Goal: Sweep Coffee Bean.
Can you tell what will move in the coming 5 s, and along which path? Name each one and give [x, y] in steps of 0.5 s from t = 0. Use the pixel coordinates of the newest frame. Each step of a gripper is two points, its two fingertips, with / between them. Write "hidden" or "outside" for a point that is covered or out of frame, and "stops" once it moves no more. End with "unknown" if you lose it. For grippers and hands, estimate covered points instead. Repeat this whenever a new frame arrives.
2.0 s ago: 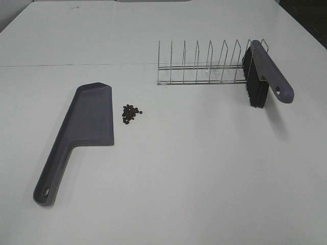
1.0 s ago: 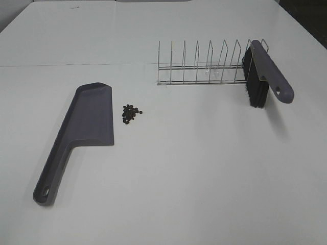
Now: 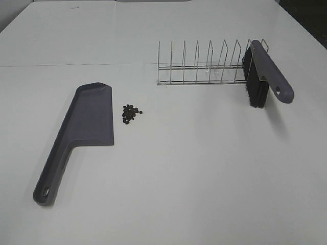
left gripper: outside outside outside outside outside outside outside [19, 90]/[1, 93] [48, 132]/[18, 134] [66, 156]/[34, 157] [66, 160]/[42, 159]

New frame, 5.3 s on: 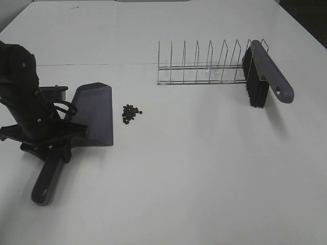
gray dustpan: [79, 133] [76, 124] [71, 116] stops
gray brush with black bristles: [264, 75] [264, 75] [264, 75] [264, 75] [264, 75] [264, 75] [264, 75] [264, 75] [267, 70] [273, 58] [277, 40]
left gripper: [66, 162]/[47, 161] [64, 154]/[45, 153] [58, 148]/[38, 146] stops
right gripper: outside outside outside outside [302, 34]/[326, 35] [274, 23]/[306, 23] [260, 35]/[289, 35] [255, 54]/[279, 53] [255, 63]/[274, 61] [259, 53]/[275, 51] [261, 36]/[279, 34]

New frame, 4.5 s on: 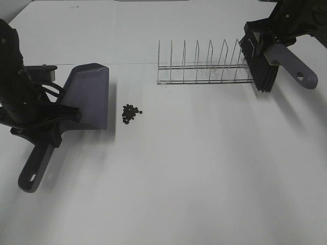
gray dustpan: [71, 116] [71, 116] [71, 118] [75, 135] [81, 135] [86, 135] stops
gray brush with black bristles: [272, 59] [276, 41] [272, 42] [257, 75] [216, 97] [175, 118] [140, 113] [166, 76] [209, 39] [268, 24] [286, 52]
pile of coffee beans: [130, 113] [130, 113] [130, 113] [130, 113] [130, 113] [128, 114] [99, 127] [93, 129] stops
left gripper: [57, 148]/[37, 146] [57, 148]/[37, 146] [57, 150]/[38, 148] [61, 165]/[42, 163] [66, 164]/[48, 162] [71, 164]/[53, 162] stops
right gripper: [259, 55]/[274, 52] [261, 37]/[279, 35] [254, 40]/[275, 37] [236, 71]/[256, 67] [194, 94]/[212, 90] [153, 116]/[169, 111] [120, 110]/[137, 105] [145, 72]/[163, 68] [186, 33]/[205, 30] [246, 17]/[266, 14] [268, 50]/[287, 47]

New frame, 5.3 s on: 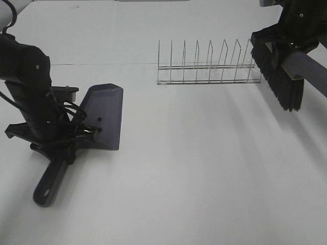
gray brush with black bristles: [292, 69] [289, 84] [284, 92] [279, 84] [275, 76] stops
left gripper: [71, 164]/[53, 162] [71, 164]/[53, 162] [71, 164]/[53, 162] [71, 164]/[53, 162] [71, 164]/[53, 162] [72, 163]/[54, 161] [73, 162]/[54, 161] [75, 162]/[56, 161] [82, 162]/[58, 161] [76, 152]/[44, 151] [39, 126]/[15, 125]
right gripper: [275, 68]/[294, 65] [273, 81]/[291, 78] [267, 87]/[283, 85] [263, 79]/[280, 76] [261, 70]/[278, 68] [261, 67]/[284, 65] [261, 63]/[289, 62] [261, 60]/[293, 60] [261, 60]/[293, 60] [261, 58]/[294, 58] [262, 53]/[296, 52]

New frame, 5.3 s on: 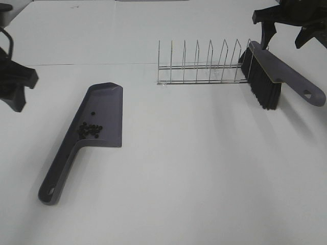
right gripper: [263, 50]/[297, 48] [281, 45]/[317, 45] [320, 97]/[326, 97] outside outside outside outside outside outside outside outside

